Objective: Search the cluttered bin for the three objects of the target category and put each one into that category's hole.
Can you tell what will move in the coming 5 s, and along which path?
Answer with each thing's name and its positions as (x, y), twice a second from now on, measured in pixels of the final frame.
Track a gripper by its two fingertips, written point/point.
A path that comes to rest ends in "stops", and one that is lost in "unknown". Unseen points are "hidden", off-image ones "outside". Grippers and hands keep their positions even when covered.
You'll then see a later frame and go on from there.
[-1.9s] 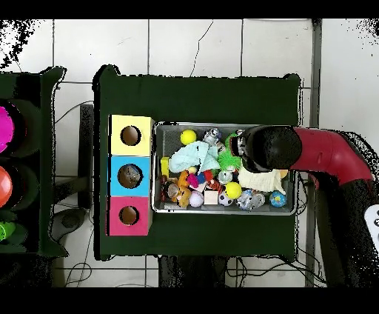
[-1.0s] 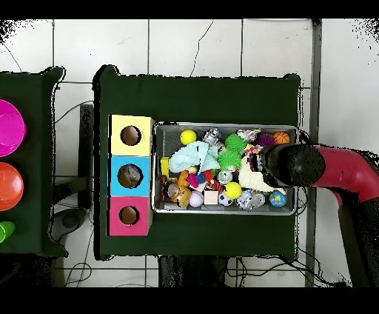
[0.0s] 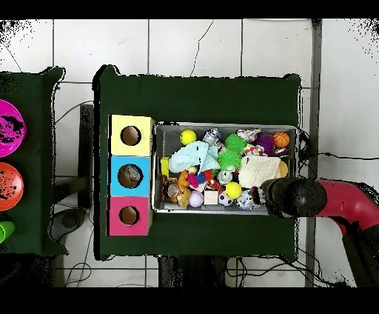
gripper: (256, 191)/(268, 189) (246, 203)/(257, 200) (237, 206)/(247, 201) (232, 211)/(242, 206) (233, 212)/(243, 207) (233, 212)/(243, 207) (233, 211)/(243, 206) (233, 207)/(242, 202) (234, 205)/(244, 200) (238, 197)/(248, 192) (244, 187)/(254, 182)

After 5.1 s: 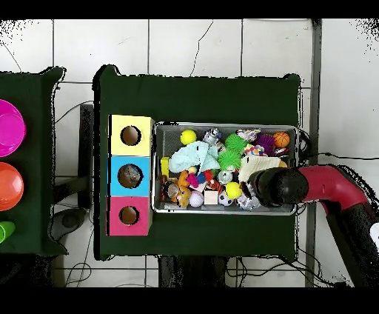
gripper: (245, 186)/(255, 181) (246, 180)/(255, 174) (243, 178)/(251, 171) (243, 181)/(252, 175) (246, 186)/(254, 179) (249, 184)/(257, 178) (251, 178)/(259, 172) (251, 178)/(260, 172) (255, 180)/(264, 174) (255, 188)/(264, 181) (244, 201)/(252, 194)

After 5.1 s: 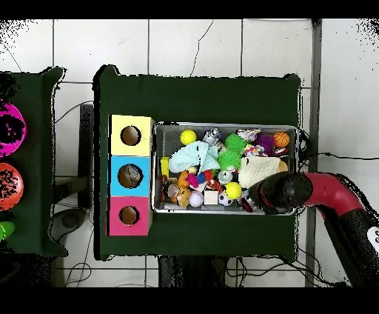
gripper: (240, 204)/(247, 197) (233, 208)/(241, 201) (233, 208)/(241, 201) (233, 208)/(241, 201) (232, 207)/(239, 200) (232, 202)/(239, 194) (239, 193)/(247, 187) (245, 186)/(253, 179) (250, 178)/(257, 171) (247, 177)/(253, 169) (246, 177)/(252, 170)

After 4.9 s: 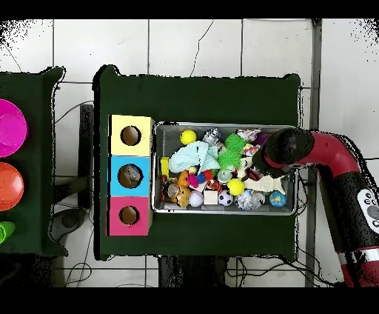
gripper: (246, 178)/(252, 170) (250, 176)/(256, 168) (255, 173)/(262, 166) (257, 183)/(264, 175) (260, 197)/(266, 189) (258, 203)/(264, 196) (254, 204)/(259, 196) (254, 204)/(260, 196) (253, 204)/(259, 196) (250, 203)/(256, 196) (246, 202)/(252, 194)

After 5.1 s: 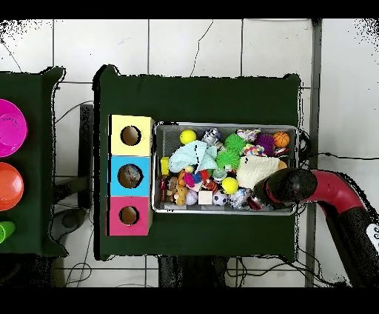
yellow ball: (230, 185) (230, 181) (232, 178) (229, 178) (228, 179) (230, 180) hidden hidden hidden hidden (231, 181)
crushed silver and blue can: (239, 199) (233, 196) (222, 192) (218, 191) (215, 192) stops
gripper: (245, 202)/(251, 194) (237, 199)/(243, 191) (229, 195)/(235, 187) (226, 189)/(226, 189) (224, 190)/(224, 190) (220, 193)/(220, 193) (214, 189)/(214, 189) (210, 184)/(210, 184) (210, 186)/(210, 186) (213, 194)/(219, 184) (224, 194)/(231, 186)

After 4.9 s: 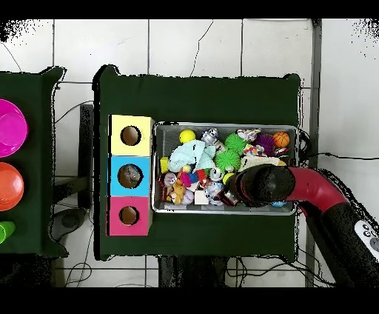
gripper: (220, 195)/(227, 186) (232, 191)/(240, 183) (240, 188)/(247, 181) (240, 193)/(247, 187) (239, 204)/(247, 198) (235, 219)/(242, 213) (225, 223)/(233, 217) (219, 224)/(226, 218) (219, 222)/(226, 216) (220, 220)/(228, 214) (219, 218)/(227, 212)

